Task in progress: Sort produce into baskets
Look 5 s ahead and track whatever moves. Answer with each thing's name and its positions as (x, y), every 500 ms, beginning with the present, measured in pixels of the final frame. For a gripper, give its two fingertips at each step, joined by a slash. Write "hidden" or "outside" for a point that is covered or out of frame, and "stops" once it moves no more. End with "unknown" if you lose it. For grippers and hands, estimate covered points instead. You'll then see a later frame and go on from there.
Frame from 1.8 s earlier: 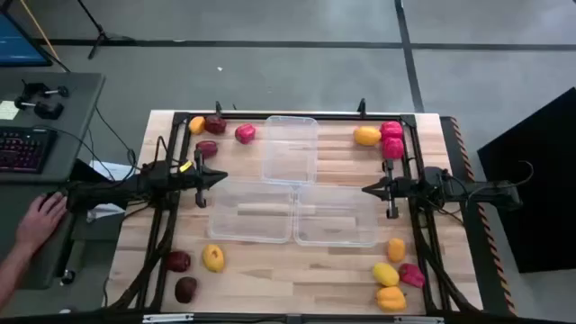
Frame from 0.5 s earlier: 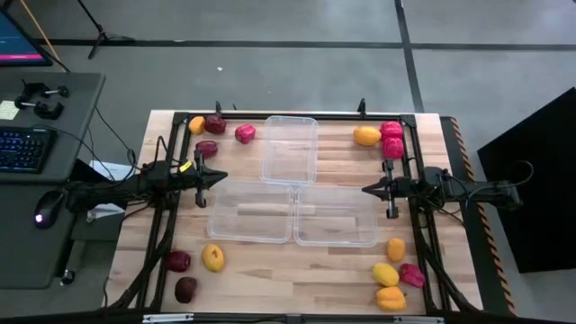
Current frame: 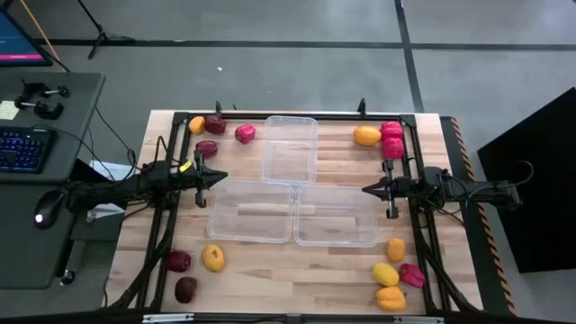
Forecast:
dark purple fruit: (206, 149) (206, 149) (206, 149) (206, 149) (206, 149) (206, 149) (206, 149) (208, 146) (223, 130) (263, 127) (277, 132)
robot's left gripper: (228, 175)/(228, 175) (211, 160)/(211, 160) (221, 117)/(222, 119) (203, 119)/(216, 128) (209, 135)/(219, 147) (199, 145)/(210, 156) (198, 145)/(207, 158) (199, 146)/(206, 158) (214, 127)/(225, 133) (268, 126)/(276, 137) (280, 131)/(288, 143)

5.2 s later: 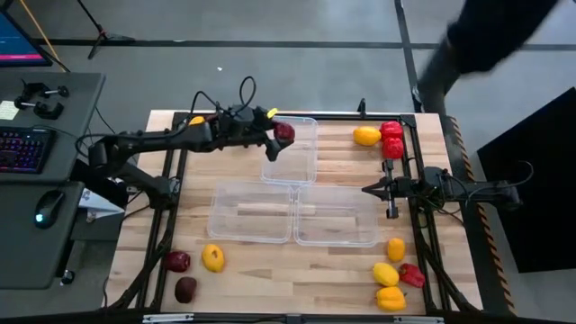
dark purple fruit: (284, 134) (289, 171) (280, 162) stops
yellow mango: (367, 136) (367, 136) (367, 136) (367, 136) (367, 136) (367, 136) (367, 136) (367, 136) (367, 136) (355, 134) (350, 174)
robot's left gripper: (285, 125)/(294, 141) (278, 112)/(290, 128) (266, 94)/(275, 109) (241, 74)/(250, 85) (244, 114)/(253, 121) (236, 127)/(246, 141) (237, 130)/(246, 144) (237, 130)/(247, 142) (236, 127)/(247, 139) (236, 118)/(248, 132) (238, 106)/(251, 122)
robot's right gripper: (362, 190)/(362, 190) (361, 184)/(361, 184) (373, 165)/(373, 164) (403, 121)/(403, 121) (353, 90)/(353, 90) (359, 109)/(371, 107) (358, 124)/(371, 115) (366, 140)/(372, 127) (366, 142)/(372, 131) (354, 133)/(359, 127) (355, 183)/(360, 177)

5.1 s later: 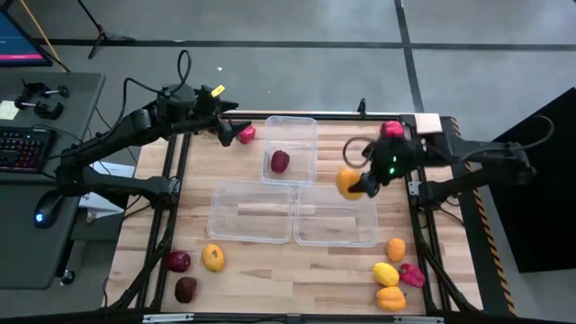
yellow mango: (350, 184) (341, 209) (332, 229) stops
small orange fruit: (396, 249) (396, 249) (396, 249) (396, 249) (396, 249) (401, 248) (408, 246) (414, 245) (377, 213) (356, 208) (347, 221)
robot's left gripper: (238, 106)/(251, 122) (239, 105)/(251, 122) (239, 105)/(251, 122) (239, 104)/(251, 121) (239, 104)/(251, 121) (239, 104)/(251, 120) (240, 99)/(252, 116) (238, 91)/(251, 110) (236, 90)/(251, 109) (237, 93)/(251, 109) (240, 96)/(252, 112)
robot's right gripper: (351, 190)/(357, 184) (343, 214)/(350, 210) (350, 222)/(358, 215) (384, 240)/(397, 230) (396, 253)/(417, 245) (390, 253)/(412, 248) (393, 250)/(407, 246) (409, 244)/(419, 238) (373, 200)/(381, 195) (349, 199)/(357, 191) (342, 212)/(354, 199)

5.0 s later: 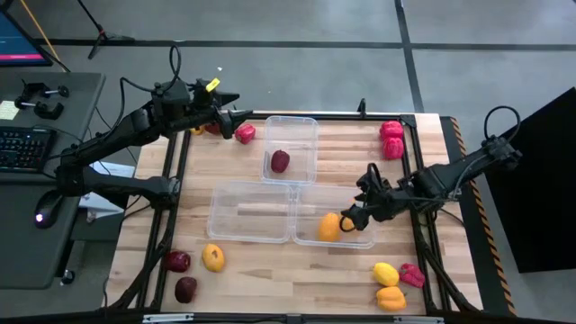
yellow mango: (329, 228) (314, 229) stops
small orange fruit: (347, 221) (339, 221) stops
small red pepper: (245, 133) (245, 133) (245, 133) (241, 137) (238, 141) (233, 154) (234, 195) (241, 217) (242, 225) stops
robot's left gripper: (240, 96)/(252, 112) (222, 104)/(240, 114) (234, 120)/(249, 129) (236, 129)/(250, 140) (229, 114)/(239, 119) (228, 167)/(232, 177) (227, 181)/(233, 195) (234, 197)/(238, 216) (233, 146)/(243, 163) (230, 132)/(243, 150) (236, 122)/(251, 138)
robot's right gripper: (342, 212)/(354, 199) (343, 175)/(358, 164) (341, 171)/(356, 161) (339, 171)/(355, 161) (340, 164)/(357, 154) (344, 148)/(363, 136) (344, 148)/(363, 137) (340, 162)/(356, 151) (371, 132)/(393, 130) (383, 143)/(404, 146) (381, 149)/(398, 151)

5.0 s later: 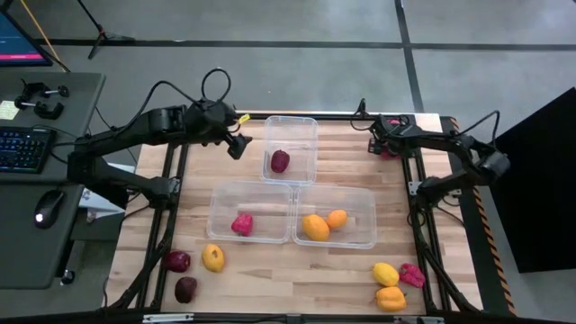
red bell pepper: (391, 148) (357, 133) (295, 179) (270, 205) (266, 219) (274, 213) stops
red bell pepper: (391, 131) hidden (391, 131) (391, 131) (391, 131) (391, 131) hidden (391, 131) (391, 131) (391, 130) (387, 113)
robot's left gripper: (236, 122)/(251, 138) (242, 106)/(257, 120) (237, 114)/(249, 134) (227, 132)/(232, 152) (226, 131)/(232, 152) (238, 133)/(247, 151) (249, 120)/(262, 133) (249, 111)/(262, 125) stops
robot's right gripper: (381, 149)/(398, 151) (350, 127)/(361, 126) (282, 191)/(287, 181) (254, 206)/(264, 191) (265, 171)/(280, 157) (327, 168)/(342, 150) (368, 132)/(389, 126) (374, 129)/(394, 120) (385, 136)/(400, 122) (387, 139)/(399, 124) (385, 121)/(396, 110)

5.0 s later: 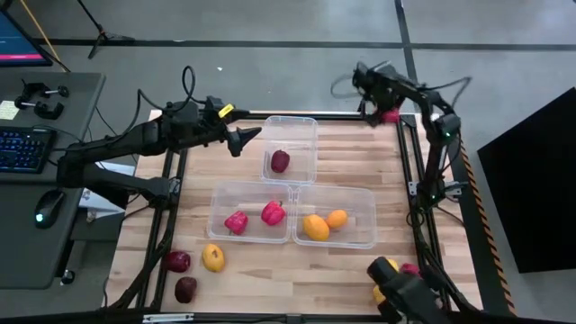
red bell pepper: (387, 113) (336, 152) (284, 190) (258, 216) (252, 226) stops
robot's left gripper: (249, 113)/(261, 128) (246, 111)/(259, 125) (243, 132)/(244, 150) (232, 150)/(227, 170) (248, 178)/(245, 198) (257, 204)/(253, 226) (243, 166)/(242, 187) stops
robot's right gripper: (385, 121)/(396, 110) (323, 126)/(332, 117) (271, 209)/(276, 194) (257, 223)/(265, 205) (278, 201)/(283, 179) (337, 219)/(343, 195) (381, 307)/(383, 279) (387, 310)/(387, 281) (386, 311)/(387, 283) (384, 313)/(382, 292) (385, 314)/(384, 294)

